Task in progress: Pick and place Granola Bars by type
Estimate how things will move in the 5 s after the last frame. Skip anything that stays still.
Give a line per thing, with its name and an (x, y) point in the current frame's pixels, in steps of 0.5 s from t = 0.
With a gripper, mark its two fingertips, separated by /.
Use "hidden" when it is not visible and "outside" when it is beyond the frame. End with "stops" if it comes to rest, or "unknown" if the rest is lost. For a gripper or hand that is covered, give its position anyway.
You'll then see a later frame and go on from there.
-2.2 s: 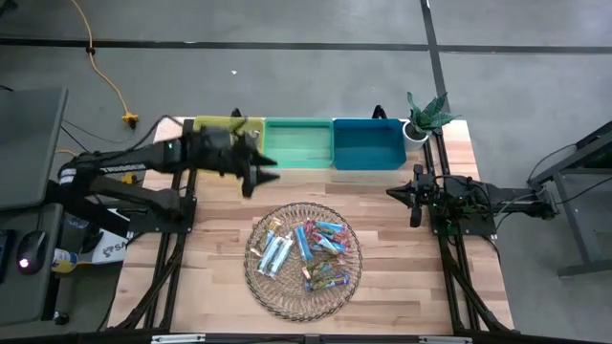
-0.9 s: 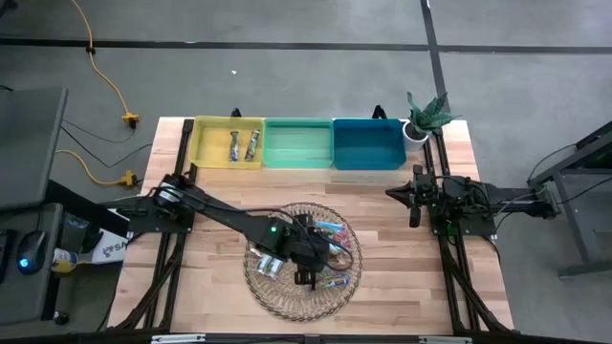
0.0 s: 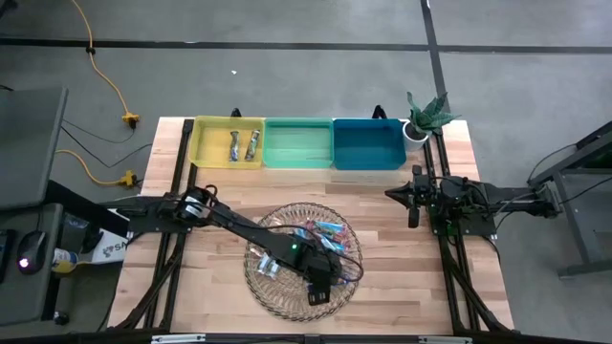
purple granola bar: (327, 283) (327, 283) (327, 283) (329, 283) (332, 284) (335, 280) (343, 247) (317, 213) (250, 171) (210, 123) hidden
robot's left gripper: (324, 269)/(326, 284) (327, 272)/(329, 288) (332, 270)/(333, 286) (329, 272)/(329, 287) (331, 277)/(330, 286) (335, 279)/(334, 284) (354, 248)/(354, 254) (320, 206)/(321, 213) (248, 173)/(249, 181) (203, 122)/(208, 126) (189, 92)/(195, 94)

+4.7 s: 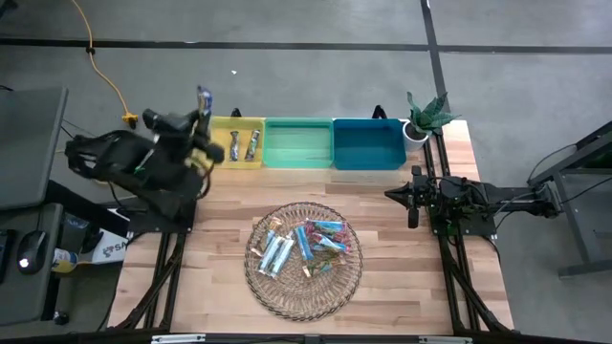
purple granola bar: (204, 105) hidden hidden (219, 136) (223, 140) (226, 144) stops
robot's left gripper: (203, 106)/(209, 109) (202, 100)/(208, 101) (216, 122)/(220, 123) (220, 135)/(224, 136) (224, 137)/(228, 138) (225, 140)/(229, 142) (223, 141)/(233, 146) (220, 133)/(233, 139) (248, 147)/(253, 158) (248, 186)/(256, 196) (250, 207)/(263, 218)

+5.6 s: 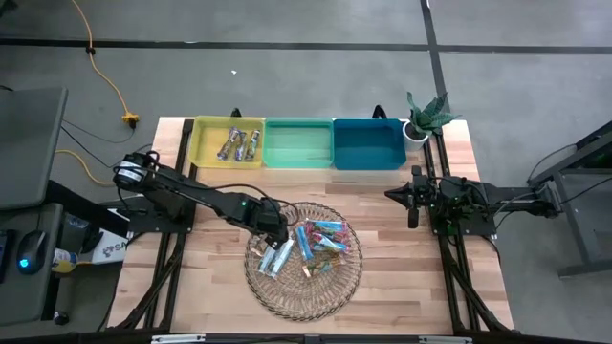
brown and silver granola bar: (266, 237) (266, 237) (267, 237) (267, 237) hidden hidden (297, 184) (282, 118) (287, 130) (279, 133) (278, 144)
robot's left gripper: (264, 222)/(276, 233) (267, 222)/(279, 233) (267, 224)/(278, 235) (270, 228)/(277, 235) (271, 229)/(276, 233) (279, 221)/(283, 226) (298, 174)/(303, 180) (280, 113)/(286, 116) (289, 117)/(295, 118) (279, 125)/(284, 126) (275, 136)/(280, 136)

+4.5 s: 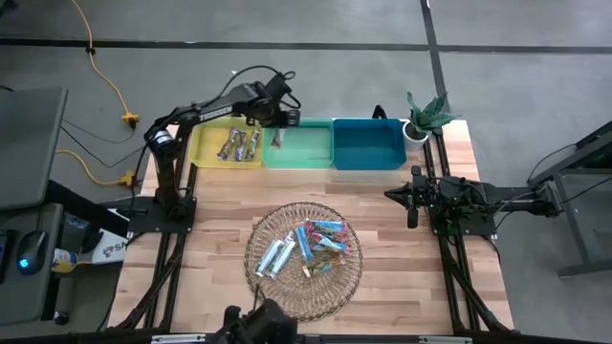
robot's left gripper: (279, 125)/(284, 126) (275, 136)/(280, 136) (273, 138)/(280, 139) (278, 124)/(285, 128) (260, 137)/(266, 144) (236, 176)/(243, 183) (256, 219)/(263, 224) (259, 234)/(266, 239) (262, 237)/(271, 245) (261, 247)/(273, 255) (266, 244)/(277, 255)

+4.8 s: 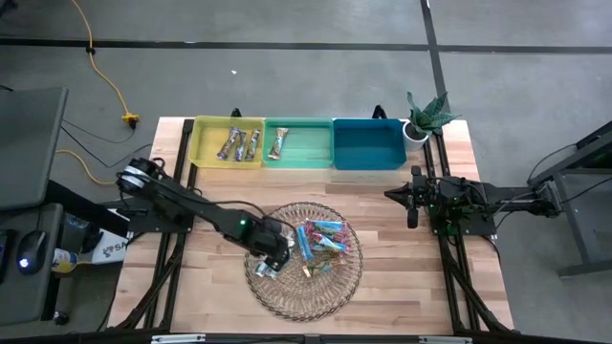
light blue granola bar: (269, 257) (269, 257) (269, 257) (269, 257) (269, 257) (271, 246) (276, 218) (281, 190) (287, 136) (287, 113) (284, 127)
robot's left gripper: (265, 246)/(276, 255) (267, 246)/(277, 256) (267, 245)/(277, 255) (267, 248)/(278, 258) (267, 251)/(274, 257) (267, 250)/(272, 254) (288, 234)/(289, 240) (289, 192)/(287, 199) (292, 124)/(292, 129) (289, 97)/(293, 97) (281, 115)/(286, 117)

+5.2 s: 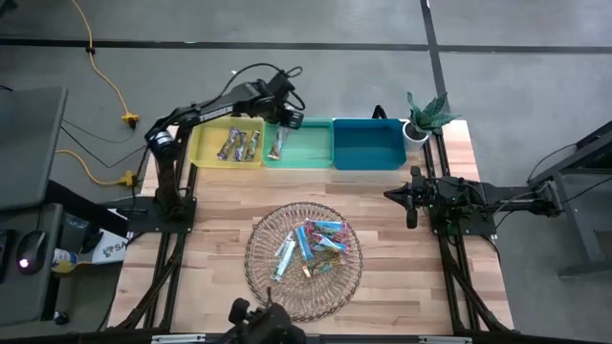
light blue granola bar: (283, 134) (285, 142) (286, 145) stops
robot's left gripper: (282, 119)/(287, 121) (284, 136)/(289, 138) (282, 139)/(287, 141) (281, 139)/(293, 144) (282, 114)/(293, 121) (277, 102)/(287, 111) (274, 135)/(267, 147) (263, 186)/(256, 196) (261, 208)/(263, 217) (268, 247)/(274, 255) (269, 262)/(277, 270)

